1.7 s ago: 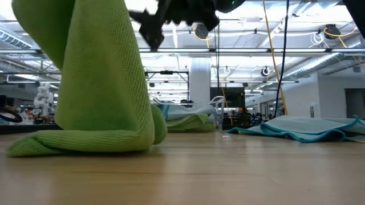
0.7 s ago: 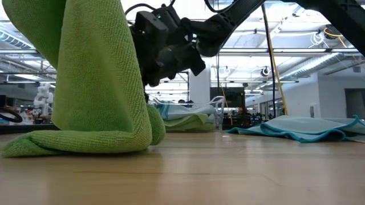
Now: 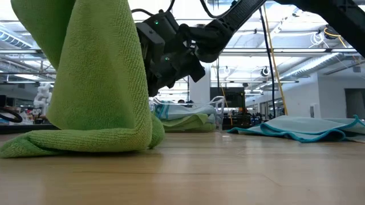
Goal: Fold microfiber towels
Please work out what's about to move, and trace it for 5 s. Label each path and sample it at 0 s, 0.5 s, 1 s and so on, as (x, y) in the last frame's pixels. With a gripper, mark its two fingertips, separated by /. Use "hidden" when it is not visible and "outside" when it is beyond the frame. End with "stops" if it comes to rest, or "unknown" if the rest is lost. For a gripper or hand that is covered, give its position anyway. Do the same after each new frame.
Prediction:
green microfiber towel: (89, 80) (113, 74) (141, 59) (171, 40) (199, 68) (194, 68) (195, 69) (197, 70) (201, 73) (204, 77) (194, 86)
robot's left gripper: outside outside (76, 24)/(75, 24) (79, 2)/outside outside outside (179, 41)/(183, 31) (186, 74)/(189, 68) (193, 70)/(193, 70) (177, 37)/(177, 37) (146, 28)/(146, 28)
robot's right gripper: (95, 98)/(95, 99) (137, 42)/(137, 42) (191, 9)/(191, 9) outside outside outside outside outside outside (209, 6)/(209, 7) (222, 38)/(223, 39)

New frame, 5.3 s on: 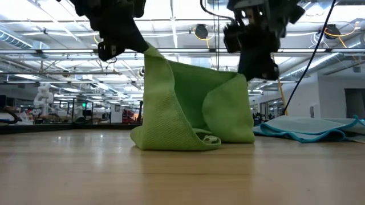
green microfiber towel: (192, 107) (191, 107) (192, 107) (189, 110) (186, 113) (191, 94) (191, 75) (188, 78) (183, 86) (182, 92) (193, 89)
robot's left gripper: (146, 50)/(147, 50) (144, 54)/(144, 54) (148, 51)/(148, 51) (151, 49)/(151, 49) (151, 49)/(151, 49) (147, 18)/(147, 17) outside outside (91, 27)/(91, 27) (70, 57)/(69, 57) (35, 82)/(35, 81)
robot's right gripper: (241, 74)/(244, 83) (240, 32)/(257, 58) (216, 68)/(245, 90) (197, 104)/(223, 123) (211, 115)/(214, 117) (252, 70)/(253, 71) (273, 35)/(273, 35) (234, 15)/(234, 15) (273, 35)/(273, 35) (306, 52)/(306, 53) outside

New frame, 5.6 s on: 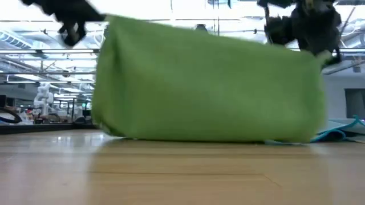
green microfiber towel: (205, 87) (189, 60) (185, 78) (175, 99) (171, 140) (179, 148) (180, 148) (164, 148) (157, 148) stops
robot's left gripper: (104, 21)/(104, 21) outside (99, 26)/(99, 25) (40, 51)/(39, 51) outside (21, 36)/outside (84, 123)/(84, 120) (16, 145)/(16, 144) (32, 136)/(32, 136) (28, 137)/(27, 136) (28, 136)/(28, 136)
robot's right gripper: (319, 55)/(319, 56) outside (284, 47)/(283, 47) (282, 41)/(281, 46) (287, 41)/(286, 61) (241, 93)/(254, 102) (221, 115)/(228, 120) (231, 114)/(234, 116) (210, 123)/(210, 124) (202, 128)/(202, 128) (202, 125)/(202, 125)

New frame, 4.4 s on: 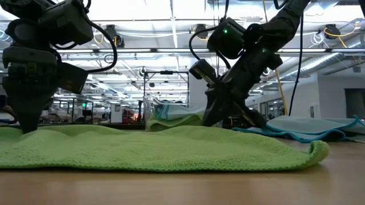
robot's left gripper: (28, 136)/(28, 136) (28, 136)/(28, 136) (29, 136)/(29, 136) (29, 136)/(29, 136) (19, 137)/(19, 136) (18, 137)/(18, 136) (57, 114)/(58, 111) (62, 142)/(62, 140) (57, 149)/(56, 147) stops
robot's right gripper: (203, 129)/(203, 129) (202, 125)/(202, 125) (203, 126)/(203, 126) (210, 137)/(210, 137) (218, 140)/(218, 140) (219, 134)/(219, 134) (222, 113)/(222, 113) (226, 131)/(226, 131) (239, 137)/(239, 137) (223, 125)/(223, 125) (229, 138)/(229, 138)

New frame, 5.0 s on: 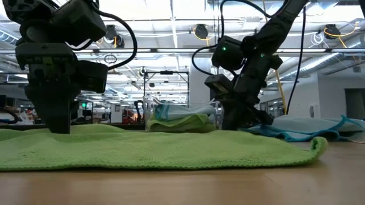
green microfiber towel: (156, 149) (154, 148) (154, 148) (153, 148) (151, 149) (149, 150) (149, 150) (148, 148) (149, 142) stops
robot's left gripper: (58, 149)/(58, 147) (60, 140)/(60, 138) (76, 88)/(75, 83) (6, 99)/(1, 94) (20, 141)/(16, 137) (68, 110)/(70, 109) (72, 118)/(76, 116) (68, 138)/(79, 135) (122, 102)/(127, 99) (51, 105)/(72, 101) (93, 101)/(102, 97)
robot's right gripper: (229, 138)/(229, 138) (228, 128)/(228, 128) (231, 81)/(231, 81) (243, 72)/(243, 72) (194, 76)/(194, 76) (145, 69)/(145, 69) (145, 140)/(145, 140) (167, 153)/(167, 153) (189, 172)/(189, 172) stops

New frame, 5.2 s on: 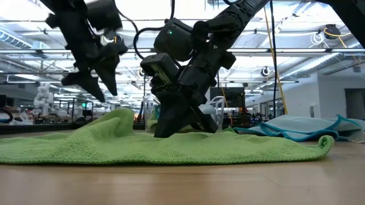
green microfiber towel: (152, 144) (152, 144) (152, 144) (152, 145) (156, 145) (161, 145) (166, 145) (171, 145) stops
robot's left gripper: (105, 102)/(116, 95) (124, 96)/(120, 94) (125, 110)/(131, 105) (115, 131)/(128, 123) (61, 125)/(70, 124) (79, 111)/(86, 108) (54, 120)/(66, 118) (64, 123)/(69, 125) (74, 133)/(75, 136) (86, 135)/(91, 138) (81, 131)/(91, 131)
robot's right gripper: (191, 172)/(191, 172) (185, 165)/(185, 165) (185, 165)/(185, 165) (183, 164)/(183, 164) (181, 163)/(181, 163) (205, 170)/(205, 170) (215, 166)/(215, 166) (215, 162)/(215, 162) (210, 161)/(210, 161) stops

